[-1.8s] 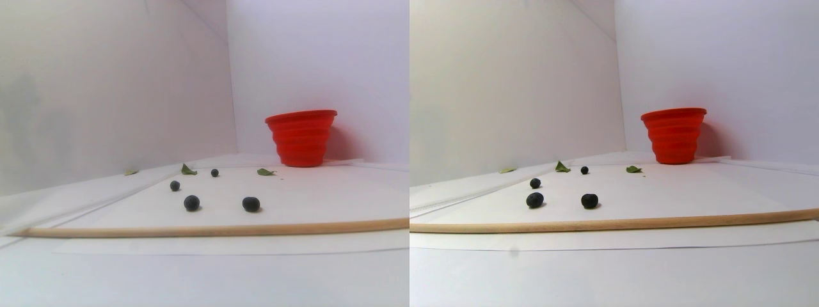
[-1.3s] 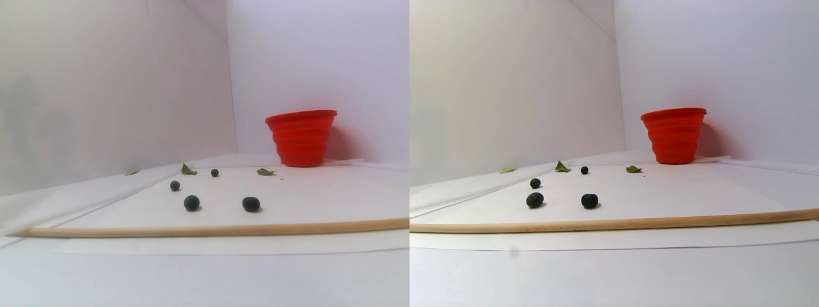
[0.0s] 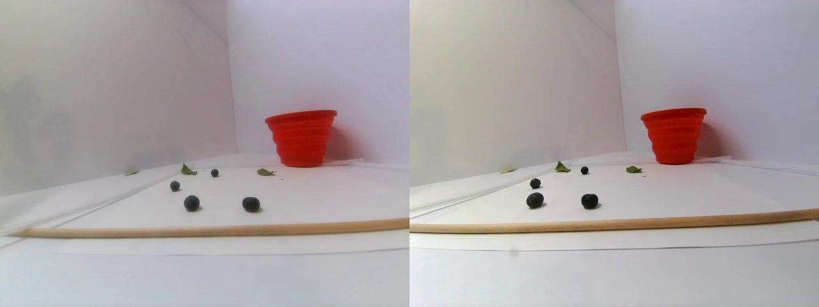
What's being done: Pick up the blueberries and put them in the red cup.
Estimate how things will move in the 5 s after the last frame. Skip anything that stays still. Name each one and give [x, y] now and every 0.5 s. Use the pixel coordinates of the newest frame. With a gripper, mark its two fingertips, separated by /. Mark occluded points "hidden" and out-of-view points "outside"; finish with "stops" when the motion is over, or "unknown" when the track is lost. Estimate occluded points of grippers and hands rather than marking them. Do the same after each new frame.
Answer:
black gripper with pink fingertips: outside outside outside outside outside [245, 54]/[288, 46] [245, 87]/[285, 81] [243, 113]/[281, 108] [238, 137]/[275, 133] [235, 161]/[270, 156] [233, 185]/[270, 180]

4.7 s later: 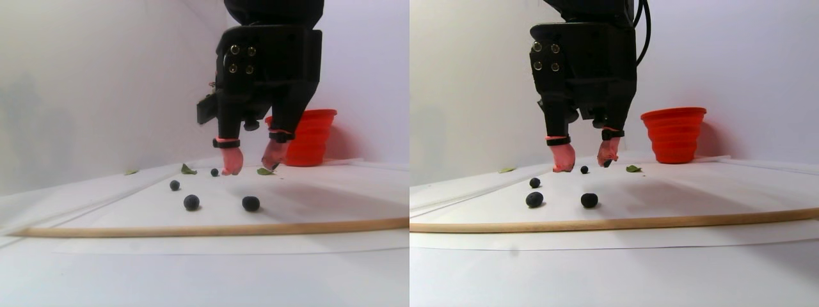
dark blueberry: [251, 205] [251, 205] [251, 205] [251, 205] [251, 205] [251, 205] [253, 204] [257, 205] [269, 196] [282, 174] [292, 150]
black gripper with pink fingertips: [234, 174]/[267, 169] [233, 193]/[271, 188] [235, 197]/[269, 191] [234, 201]/[267, 195] [234, 206]/[265, 199] [233, 209]/[263, 202] [238, 207]/[263, 202] [243, 209]/[268, 204] [255, 199]/[279, 194] [268, 178]/[293, 171] [279, 153]/[302, 147]

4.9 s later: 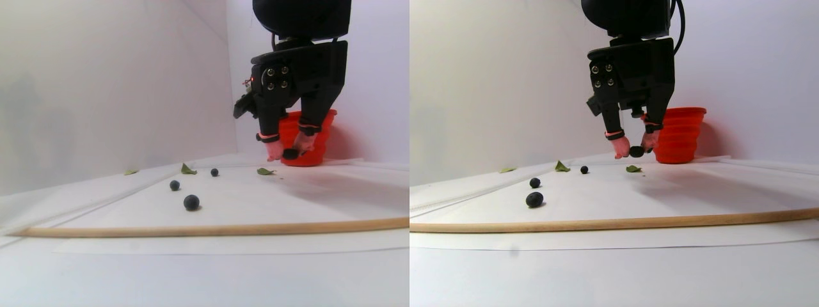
dark blueberry: [290, 153] [298, 134] [300, 120] [301, 104] [301, 89] [305, 87] hidden hidden hidden hidden hidden
black gripper with pink fingertips: [278, 157]/[301, 151] [285, 138]/[308, 132] [288, 124]/[309, 116] [290, 108]/[310, 100] [292, 93]/[310, 85] [296, 91]/[313, 83] [293, 92]/[310, 85] [287, 94]/[305, 87] [282, 96]/[301, 90] [265, 94]/[285, 89] [247, 94]/[268, 89]

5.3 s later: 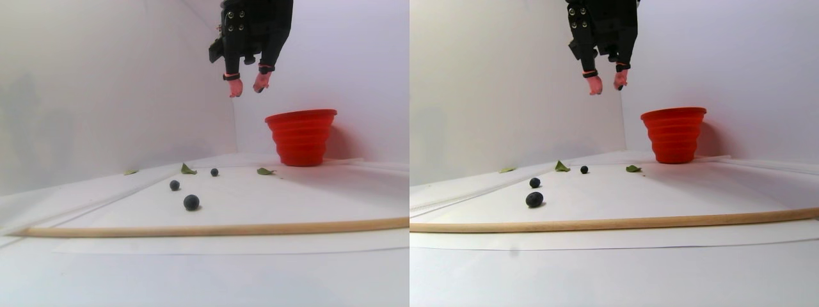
black gripper with pink fingertips: [237, 96]/[258, 91] [220, 102]/[242, 99] [202, 112]/[226, 109] [188, 124]/[215, 121] [181, 137]/[210, 133] [176, 151]/[207, 147] [170, 165]/[203, 160] [173, 182]/[206, 175] [175, 194]/[207, 186] [174, 199]/[205, 190] [173, 204]/[204, 195]

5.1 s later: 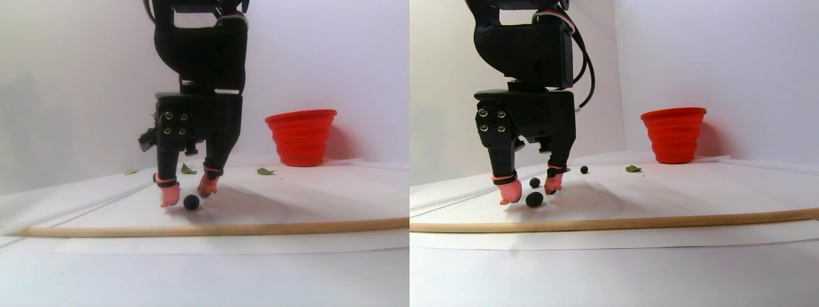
dark blueberry: [192, 202] [192, 202] [194, 202] [199, 201] [204, 200] [217, 183] [232, 167] [245, 151] [257, 128] [264, 117] [275, 101]
black gripper with pink fingertips: [173, 205]/[203, 196] [174, 207]/[203, 198] [178, 208]/[205, 199] [184, 206]/[210, 197] [189, 205]/[214, 196] [204, 187]/[227, 180] [219, 171]/[241, 164] [233, 156]/[254, 148] [247, 132]/[266, 125] [253, 121]/[273, 113] [265, 105]/[283, 97]

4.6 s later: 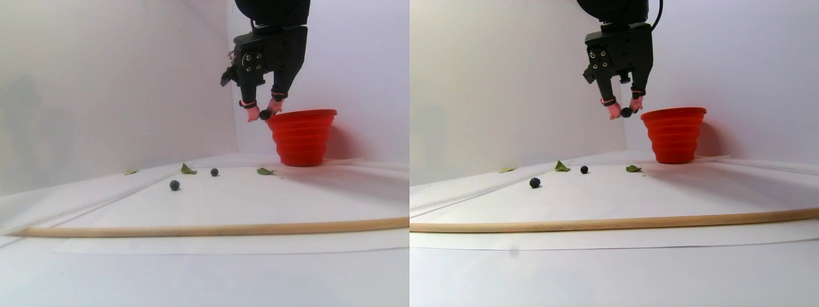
dark blueberry: [265, 115] [278, 97] [284, 96] [290, 95] [296, 93] [296, 102] hidden hidden hidden hidden hidden
black gripper with pink fingertips: [255, 119]/[274, 111] [267, 101]/[285, 93] [273, 100]/[291, 93] [279, 99]/[297, 92] [285, 98]/[303, 91] [283, 98]/[303, 90] [271, 96]/[292, 89] [254, 95]/[274, 90] [238, 104]/[258, 99] [223, 116]/[244, 111] [212, 120]/[233, 116]

